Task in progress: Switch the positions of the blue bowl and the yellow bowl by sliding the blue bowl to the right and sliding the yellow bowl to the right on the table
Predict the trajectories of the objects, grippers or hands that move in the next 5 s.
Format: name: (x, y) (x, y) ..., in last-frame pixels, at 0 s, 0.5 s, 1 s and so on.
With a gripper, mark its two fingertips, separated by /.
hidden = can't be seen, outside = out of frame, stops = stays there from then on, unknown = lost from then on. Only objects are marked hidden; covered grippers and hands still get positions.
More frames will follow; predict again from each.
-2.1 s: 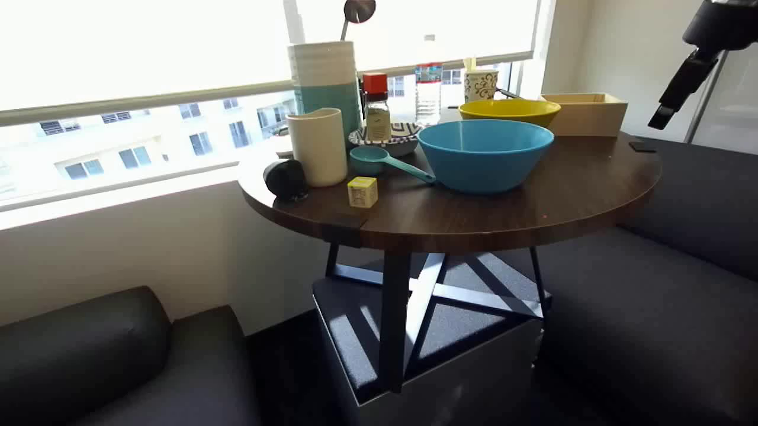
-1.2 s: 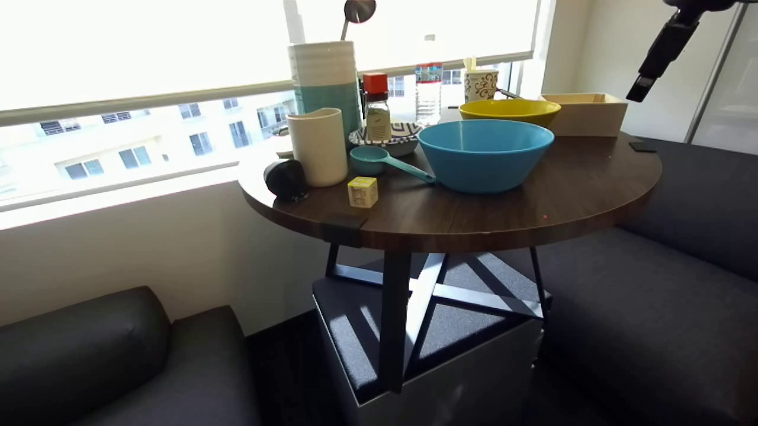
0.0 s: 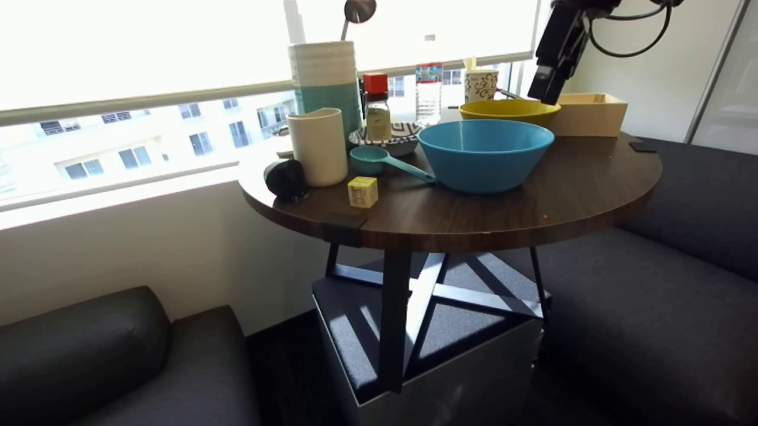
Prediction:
blue bowl: (484, 155) (484, 155) (486, 155) (503, 151) (538, 150) (578, 150) (600, 148) (608, 145) (616, 142) stops
gripper: (548, 105)/(536, 101) (546, 123)/(523, 120) (555, 134)/(522, 134) (583, 138)/(544, 146) (622, 140)/(581, 153) (656, 133)/(614, 151) (671, 117)/(627, 135) (674, 115)/(629, 132) (681, 103)/(636, 121) (670, 58)/(634, 83) (601, 30)/(584, 54)

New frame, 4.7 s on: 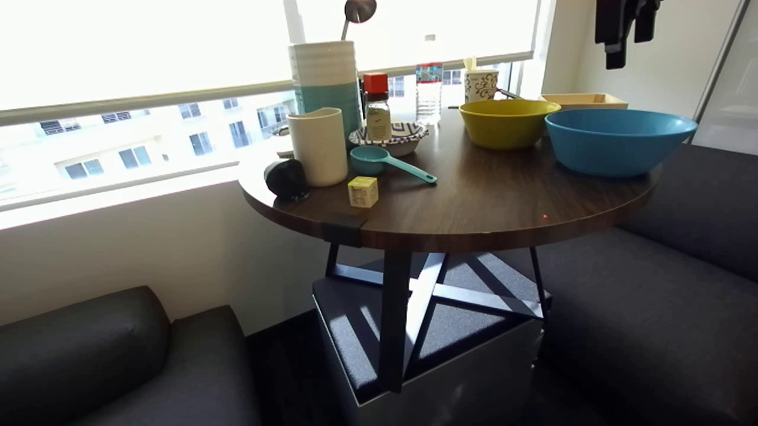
yellow bowl: (509, 123) (509, 123) (509, 123) (509, 123) (509, 123) (509, 123) (503, 125) (494, 128) (486, 130) (485, 134) (486, 138)
gripper: (643, 41)/(616, 67) (565, 36)/(556, 57) (515, 75)/(515, 86) (507, 95)/(508, 101) (494, 100)/(497, 107) (481, 115)/(483, 122) (475, 124)/(478, 128) (474, 130)/(478, 133) (476, 139)/(483, 143) (485, 145)/(494, 151) (493, 150)/(507, 157)

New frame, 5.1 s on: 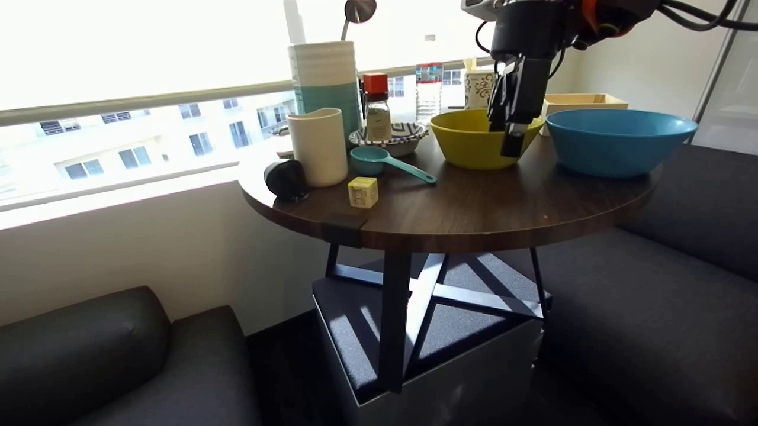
yellow bowl: (487, 138) (487, 141) (488, 145) (491, 149) (496, 151) (502, 155) stops
gripper: (494, 150)/(509, 158) (498, 153)/(517, 162) (504, 155)/(530, 163) (512, 160)/(543, 167) (516, 165)/(550, 172) (518, 172)/(558, 180) (518, 175)/(561, 183) (515, 164)/(556, 174) (526, 111)/(557, 127) (567, 83)/(596, 106) (576, 70)/(606, 93)

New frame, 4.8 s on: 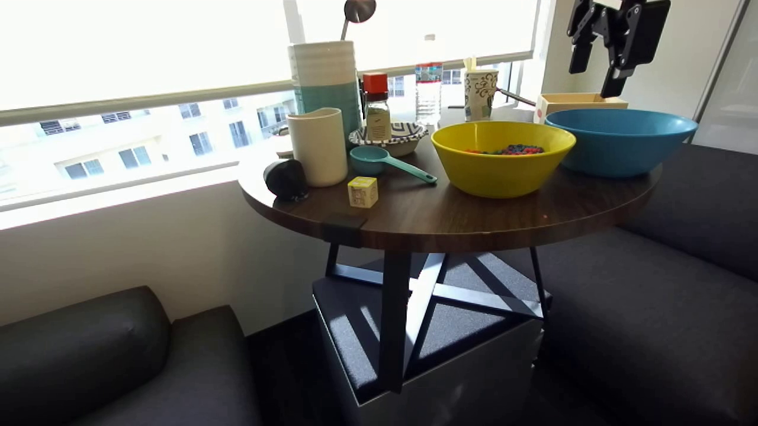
blue bowl: (619, 141) (619, 141) (619, 141) (604, 138) (587, 135) (571, 132) (568, 132) (564, 132) (563, 131) stops
gripper: (577, 73)/(607, 96) (562, 72)/(592, 94) (540, 89)/(571, 108) (526, 102)/(558, 119) (512, 98)/(538, 117) (501, 89)/(520, 109) (490, 85)/(504, 106) (490, 81)/(502, 103) (491, 82)/(505, 103) (495, 91)/(512, 110) (495, 108)/(513, 126)

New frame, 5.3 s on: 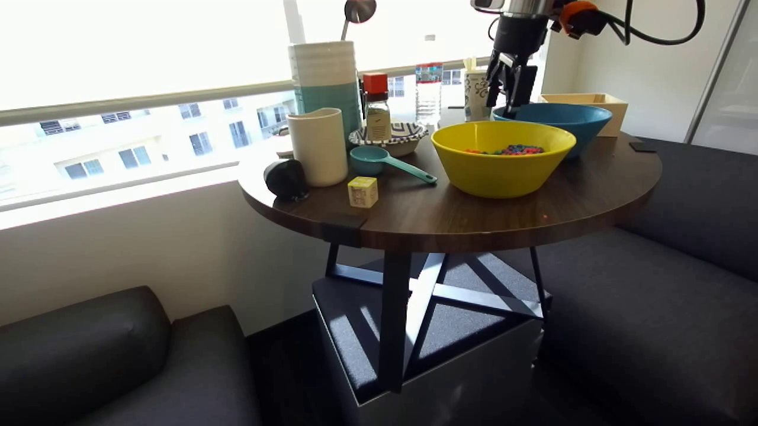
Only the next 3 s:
blue bowl: (551, 130) (529, 128) (512, 127) stops
gripper: (491, 106)/(505, 124) (480, 103)/(488, 120) (471, 100)/(474, 117) (469, 88)/(467, 105) (476, 84)/(472, 99) (508, 78)/(505, 91) (533, 54)/(533, 66)

